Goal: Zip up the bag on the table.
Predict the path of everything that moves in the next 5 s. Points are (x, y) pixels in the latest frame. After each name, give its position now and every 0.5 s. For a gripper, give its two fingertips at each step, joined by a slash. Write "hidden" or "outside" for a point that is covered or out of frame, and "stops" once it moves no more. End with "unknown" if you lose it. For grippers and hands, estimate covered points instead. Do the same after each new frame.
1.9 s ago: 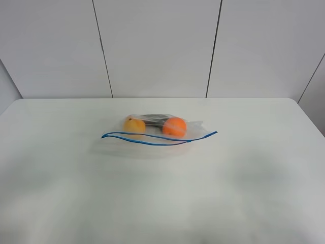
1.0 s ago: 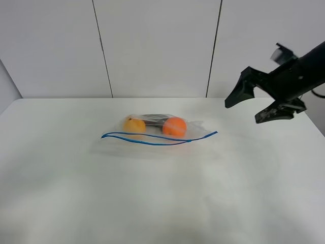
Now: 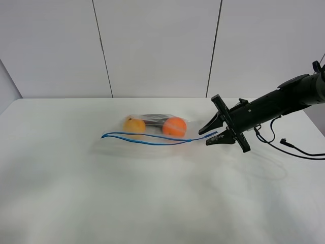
left gripper: outside outside outside outside outside outside outside (70, 72)/(78, 111) (128, 98)/(135, 131) (177, 126)/(183, 153) (187, 133)/(193, 155)
right gripper: (199, 133)/(206, 144) (200, 135)/(204, 142) (200, 137)/(203, 141) (199, 136)/(201, 140) (197, 135)/(199, 138) stops

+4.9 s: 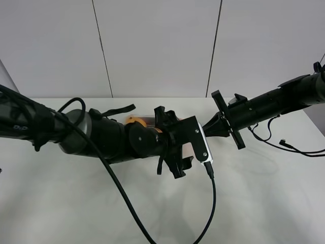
clear zip bag with blue seal and fruit inside: (155, 131) (155, 131) (155, 131) (156, 131) (157, 130) (156, 130) (156, 130) (156, 130) (157, 126) (160, 124) (160, 124)
left gripper: (188, 133)/(193, 157) (186, 135)/(190, 150) (185, 138)/(186, 144) (187, 139)/(188, 143) (188, 139)/(188, 142) (186, 138)/(186, 141) (185, 139)/(186, 141) (183, 137)/(184, 139) (156, 126)/(157, 128) (124, 125)/(124, 127) (115, 120)/(115, 123)

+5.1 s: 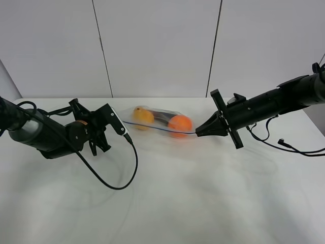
left gripper: (113, 119)/(113, 122) (98, 117)/(98, 136) (81, 120)/(86, 132) (61, 137)/(65, 151) (41, 153)/(45, 171) (16, 177)/(21, 197) outside outside outside outside outside
right gripper: (196, 132)/(198, 136) (197, 133)/(199, 136) (197, 133)/(199, 136) (197, 133)/(199, 137) (197, 133)/(199, 137) (197, 133)/(199, 137) (197, 133)/(199, 138) (196, 131)/(203, 141) (210, 128)/(233, 140) (241, 137)/(269, 141) (275, 174)/(303, 173)

